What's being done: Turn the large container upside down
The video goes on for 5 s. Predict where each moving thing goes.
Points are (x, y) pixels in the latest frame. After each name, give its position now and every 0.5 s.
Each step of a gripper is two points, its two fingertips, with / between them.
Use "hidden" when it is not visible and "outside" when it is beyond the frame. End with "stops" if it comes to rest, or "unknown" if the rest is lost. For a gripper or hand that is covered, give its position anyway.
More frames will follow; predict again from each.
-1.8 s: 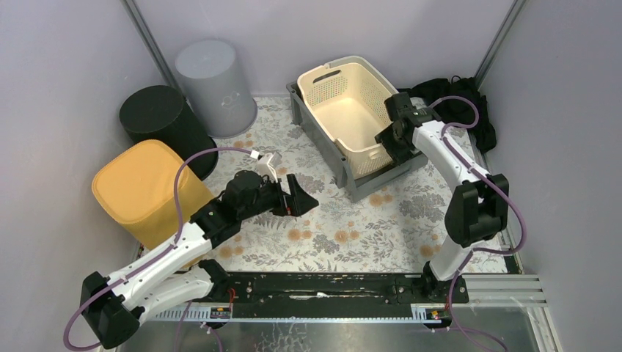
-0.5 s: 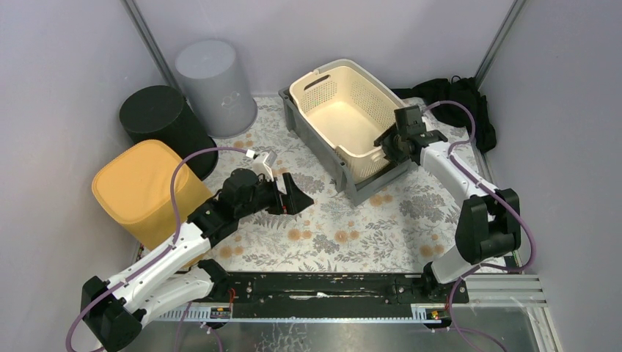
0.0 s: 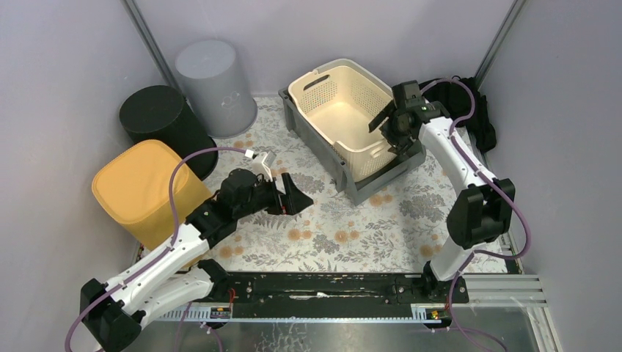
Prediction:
cream perforated basket: (348, 119) (348, 119) (348, 119) (348, 119) (346, 119) (343, 119) (342, 116) (346, 96) (351, 76) (356, 74) (358, 77)
robot's left gripper: (292, 198)/(312, 199) (293, 197)/(311, 200) (291, 196)/(308, 198) (290, 195)/(307, 197) (289, 195)/(306, 196) (288, 194)/(306, 196) (288, 194)/(305, 196) (287, 189)/(305, 191) (292, 190)/(312, 189) (303, 192)/(323, 188) (323, 168)/(342, 165)
robot's right gripper: (372, 132)/(389, 149) (378, 137)/(393, 150) (379, 140)/(392, 150) (380, 142)/(392, 150) (383, 147)/(390, 152) (388, 147)/(390, 149) (389, 140)/(393, 142) (397, 125)/(401, 128) (408, 113)/(411, 117) (421, 112)/(424, 116) (423, 120)/(426, 124)

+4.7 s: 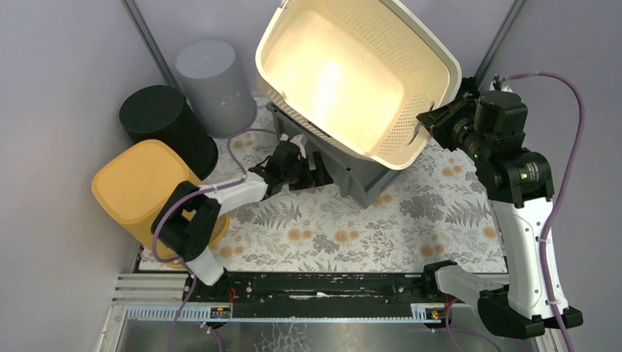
cream perforated basket: (357, 75) (359, 80) (360, 85) (361, 88) (368, 96) (380, 101) (374, 119) (367, 137) (359, 150) (351, 157) (342, 164)
grey plastic crate: (346, 140) hidden hidden hidden hidden hidden hidden (378, 105) stops
robot's left gripper: (310, 182)/(330, 178) (336, 156)/(355, 153) (352, 144)/(369, 143) (329, 152)/(347, 149) (307, 176)/(326, 173) (295, 186)/(315, 184) (273, 181)/(294, 180) (255, 161)/(278, 163) (261, 156)/(288, 157) (264, 161)/(291, 162) (261, 167)/(283, 168)
robot's right gripper: (421, 115)/(424, 119) (424, 126)/(428, 129) (427, 130)/(431, 133) (429, 129)/(432, 132) (440, 129)/(445, 132) (453, 130)/(458, 133) (450, 137)/(455, 140) (440, 147)/(445, 149) (420, 156)/(424, 158) (411, 159)/(415, 160) (403, 160)/(408, 160)

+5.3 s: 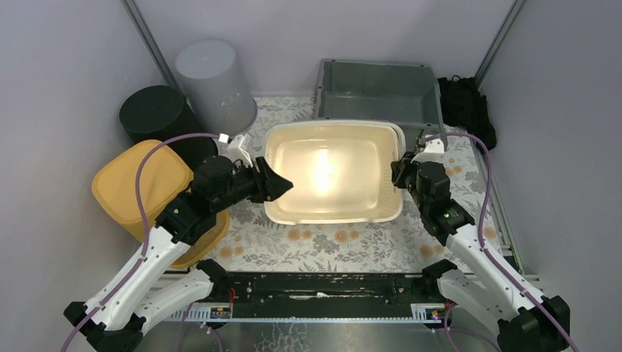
robot's left gripper: (282, 183)/(292, 183) (286, 206)/(294, 206) (290, 228)/(298, 227) (291, 234)/(300, 233) (290, 224)/(298, 223) (287, 217)/(295, 216) (289, 223)/(298, 221) (290, 226)/(299, 224) (289, 228)/(298, 226) (286, 237)/(296, 235) (292, 226)/(301, 224)
robot's right gripper: (393, 162)/(397, 163) (391, 163)/(396, 163) (391, 165)/(395, 165) (393, 167)/(397, 168) (395, 170)/(399, 171) (394, 172)/(398, 172) (397, 169)/(401, 169) (390, 175)/(401, 176) (386, 191)/(399, 192) (383, 205)/(394, 206) (389, 205)/(397, 207)

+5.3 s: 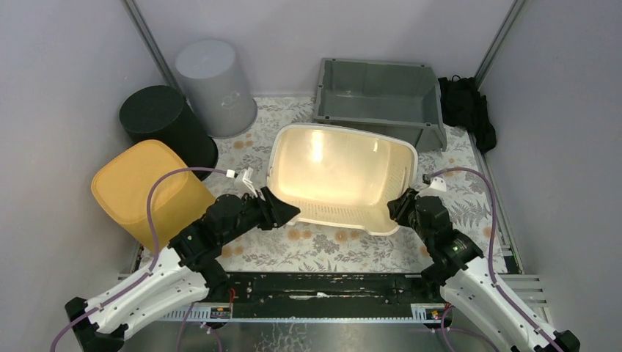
cream perforated basket: (341, 178) (339, 176) (337, 173) (332, 170) (325, 173) (322, 175) (324, 175) (324, 175) (323, 175) (316, 175) (313, 175)
robot's left gripper: (291, 210)/(299, 208) (292, 209)/(302, 208) (286, 219)/(296, 218) (285, 223)/(296, 222) (285, 222)/(296, 221) (287, 213)/(299, 212) (289, 207)/(301, 206) (289, 195)/(303, 194) (288, 189)/(301, 188) (293, 184)/(307, 183) (298, 181)/(312, 179)
robot's right gripper: (389, 203)/(395, 205) (390, 204)/(396, 205) (378, 211)/(392, 214) (366, 219)/(383, 222) (360, 226)/(377, 225) (362, 224)/(377, 220) (374, 175)/(394, 173) (380, 144)/(402, 147) (372, 150)/(389, 152) (368, 170)/(381, 171) (361, 187)/(369, 187)

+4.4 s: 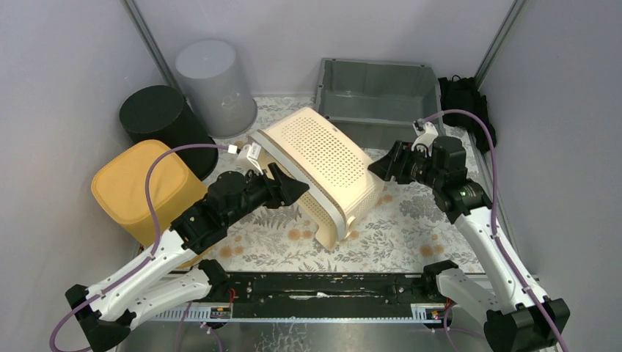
cream perforated basket: (317, 175) (313, 175) (314, 169) (316, 168) (330, 183) (350, 190) (370, 194) (374, 195) (367, 193) (357, 193) (360, 194)
robot's left gripper: (293, 185)/(307, 183) (297, 181)/(311, 179) (302, 181)/(313, 179) (316, 182)/(317, 182) (323, 190)/(324, 189) (334, 193)/(334, 192) (346, 195)/(345, 194) (356, 195)/(355, 194) (348, 194)/(347, 193) (330, 205)/(327, 203) (338, 221)/(335, 211)
robot's right gripper: (369, 167)/(382, 168) (362, 186)/(371, 186) (348, 198)/(356, 197) (356, 187)/(369, 185) (379, 163)/(397, 160) (383, 156)/(403, 155) (390, 148)/(413, 147) (409, 153)/(434, 154) (396, 158)/(412, 160) (375, 156)/(381, 156) (371, 156)/(376, 156)

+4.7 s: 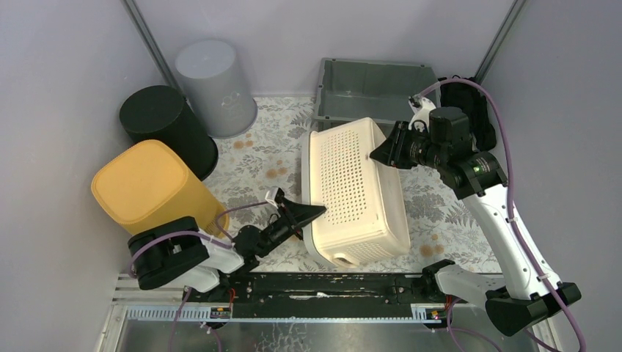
cream perforated basket: (355, 193) (364, 195) (374, 197) (380, 198) (379, 199) (376, 200) (373, 202) (374, 202) (373, 202) (367, 202) (351, 201)
robot's left gripper: (332, 214)/(326, 205) (336, 233)/(336, 223) (338, 235)/(339, 226) (338, 237)/(341, 229) (334, 239)/(339, 232) (332, 238)/(338, 231) (328, 239)/(334, 232) (330, 231)/(337, 226) (323, 220)/(332, 216) (319, 216)/(330, 214) (309, 211)/(320, 208)
robot's right gripper: (372, 155)/(377, 155) (372, 172)/(376, 172) (370, 172)/(376, 172) (369, 174)/(376, 175) (369, 178)/(376, 179) (370, 180)/(376, 180) (370, 183)/(377, 183) (376, 173)/(395, 175) (412, 167)/(433, 175) (397, 172)/(411, 180) (381, 174)/(394, 181)

